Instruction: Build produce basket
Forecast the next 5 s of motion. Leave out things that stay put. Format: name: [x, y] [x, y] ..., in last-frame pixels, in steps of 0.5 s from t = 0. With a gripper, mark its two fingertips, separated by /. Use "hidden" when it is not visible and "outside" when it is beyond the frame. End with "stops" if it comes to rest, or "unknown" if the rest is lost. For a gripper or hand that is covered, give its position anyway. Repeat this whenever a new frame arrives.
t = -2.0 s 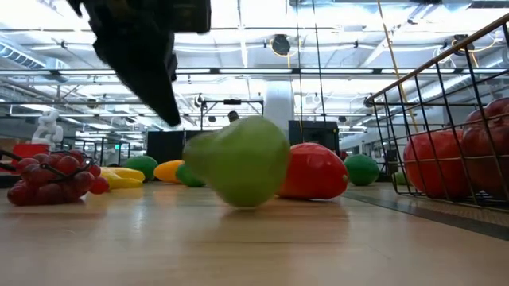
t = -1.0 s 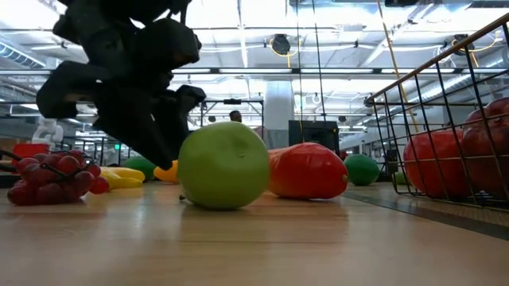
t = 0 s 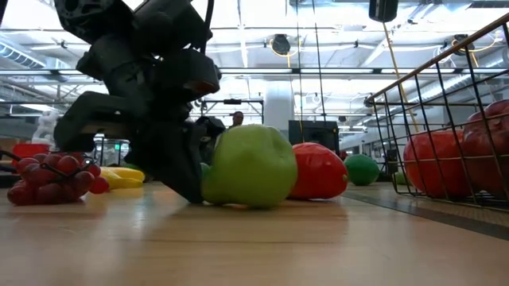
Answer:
green pear: [251, 167] [243, 119] [225, 48] [224, 13] [235, 4] [243, 9] [246, 10] [248, 15] [257, 38] [279, 42] [279, 50]
robot's left gripper: [199, 207]/[197, 208] [199, 150]/[199, 150] [179, 77]/[178, 77] [190, 29]/[190, 29] [203, 22]/[203, 22] [214, 32]/[214, 32] [215, 31]/[215, 31] [218, 34]/[218, 34] [224, 49]/[224, 49] [245, 47]/[245, 47] [252, 40]/[252, 40]
robot's right gripper: outside outside outside/[309, 17] outside/[276, 6] outside/[283, 31] outside/[241, 41] [232, 2]/[238, 48] [230, 3]/[234, 49] [238, 28]/[249, 73] [245, 44]/[255, 79] [248, 53]/[253, 72]

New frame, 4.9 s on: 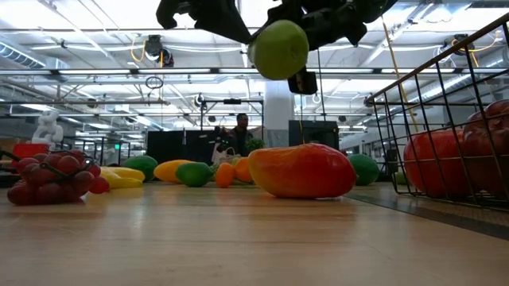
green pear: [279, 50] [280, 50] [293, 27] hidden hidden hidden hidden hidden hidden hidden hidden
robot's left gripper: [250, 42]/[250, 42] [253, 38]/[250, 38] [211, 17]/[213, 5] outside outside outside outside outside outside stops
robot's right gripper: [248, 53]/[253, 72] [248, 53]/[253, 73] [257, 28]/[261, 51] outside outside outside outside outside outside outside outside

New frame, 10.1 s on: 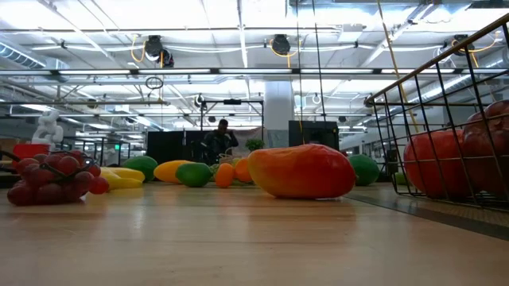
green pear: hidden [484, 62] [485, 111] [487, 111] hidden hidden hidden hidden hidden hidden hidden
robot's left gripper: outside outside outside outside outside outside [219, 13]/outside [273, 40]/outside [279, 65]/[281, 44] [291, 86]/[292, 67] [295, 119]/[289, 114]
robot's right gripper: outside [452, 58]/[449, 73] [457, 110]/[452, 120] [468, 87]/[456, 111] [460, 14]/[444, 51] outside/[429, 7] outside outside outside outside outside

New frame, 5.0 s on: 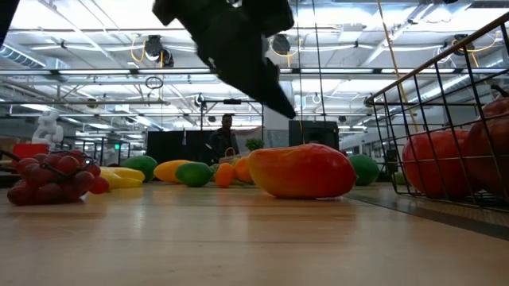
red and yellow mango: [302, 171] [302, 170] [291, 158] [296, 106] hidden hidden hidden hidden hidden hidden hidden
robot's left gripper: [295, 119]/[289, 114] [287, 165]/[279, 173] [288, 167]/[282, 174] [290, 80]/[292, 72] outside outside outside outside outside outside outside

